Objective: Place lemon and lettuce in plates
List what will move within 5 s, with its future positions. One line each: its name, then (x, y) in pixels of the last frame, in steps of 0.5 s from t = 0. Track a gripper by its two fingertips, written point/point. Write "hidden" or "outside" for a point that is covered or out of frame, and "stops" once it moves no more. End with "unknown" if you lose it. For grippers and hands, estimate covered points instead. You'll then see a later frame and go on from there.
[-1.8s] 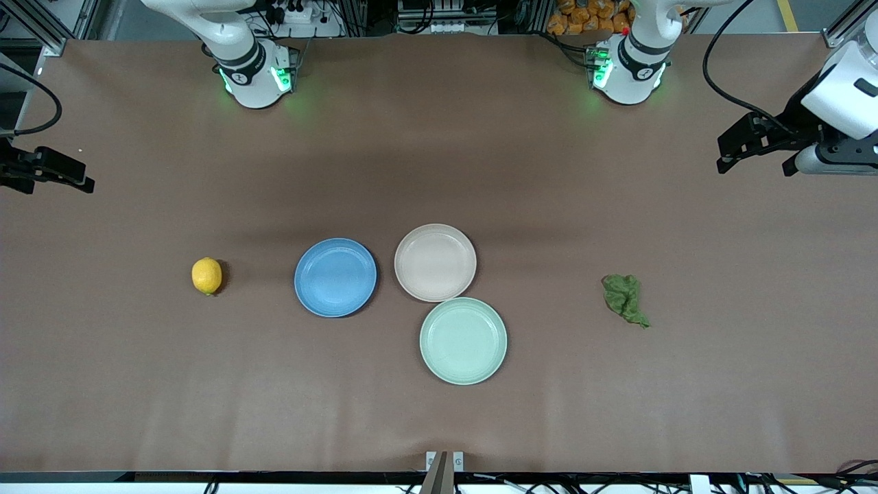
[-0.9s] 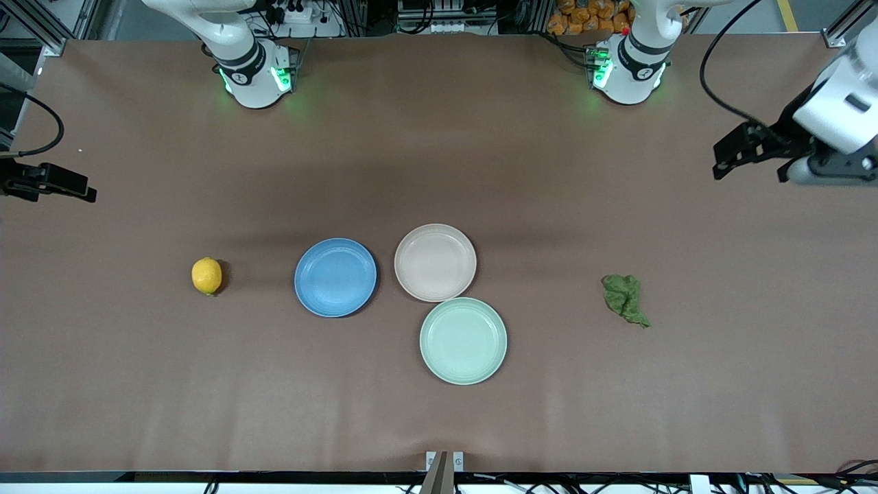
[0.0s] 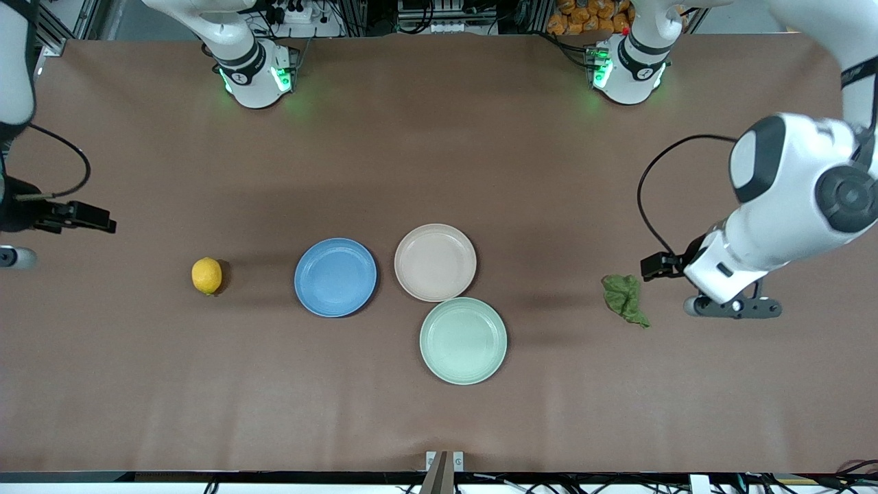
robot's left gripper: (647, 277)/(694, 278) (631, 285)/(674, 286) (615, 278)/(654, 280) (614, 284)/(652, 286) (623, 292)/(660, 293) (612, 299)/(649, 300) (609, 298)/(645, 299) (608, 297)/(643, 298) (605, 296)/(641, 298) (605, 299)/(634, 301) (614, 303)/(617, 303)
robot's right gripper: (62, 228)/(112, 227) (101, 257)/(145, 254) (130, 274)/(171, 271) (154, 278)/(192, 276) (173, 277)/(210, 274) (181, 278)/(217, 275) (190, 279)/(226, 276) (194, 280)/(229, 277) (203, 282)/(225, 279) stops

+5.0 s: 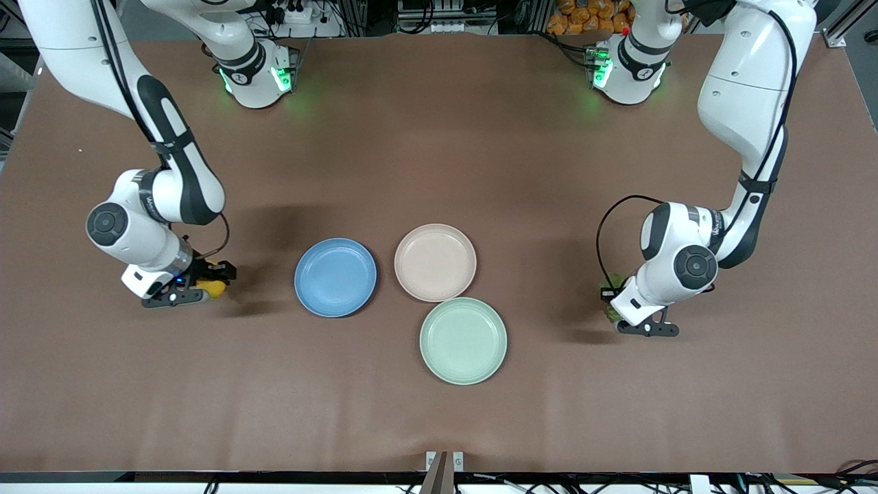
yellow lemon: (211, 284) (244, 288) (276, 283) (307, 277) (320, 278) (331, 279) stops
green lettuce leaf: (623, 299) (622, 300) (596, 292) (562, 279) (524, 262) (484, 246) (449, 234) (431, 232) stops
robot's left gripper: (614, 303)/(617, 303) (616, 304)/(617, 304) (591, 299)/(593, 299) (559, 285)/(561, 285) (526, 271)/(527, 271) (483, 250)/(484, 250) (448, 238)/(450, 237) (424, 224)/(436, 223) (436, 239)/(471, 233) (474, 267)/(510, 256) (490, 279)/(525, 266)
robot's right gripper: (206, 286)/(228, 282) (238, 291)/(260, 287) (277, 286)/(300, 283) (305, 278)/(327, 277) (322, 281)/(343, 280) (321, 281)/(347, 279) (315, 285)/(350, 283) (290, 291)/(328, 289) (233, 300)/(276, 295) (181, 303)/(226, 296) (125, 291)/(174, 283)

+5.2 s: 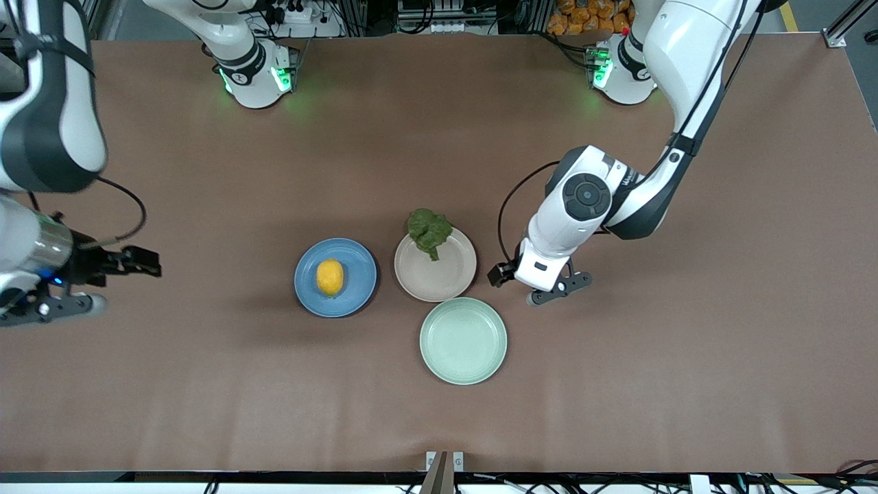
robot's left gripper: (498, 283)/(532, 270) (521, 284)/(560, 275) (553, 286)/(594, 276) (576, 263)/(619, 256) (608, 235)/(652, 229) (645, 219)/(694, 212) (685, 200)/(740, 196) (699, 171)/(758, 171) (707, 160)/(768, 160) stops
robot's right gripper: (107, 281)/(158, 272) (42, 246)/(99, 238) (36, 206)/(94, 198) (42, 189)/(100, 183) (47, 190)/(104, 185) (42, 188)/(98, 185) (39, 188)/(95, 186) (33, 190)/(90, 189) (28, 195)/(86, 193) (13, 194)/(74, 193) (13, 194)/(74, 193)

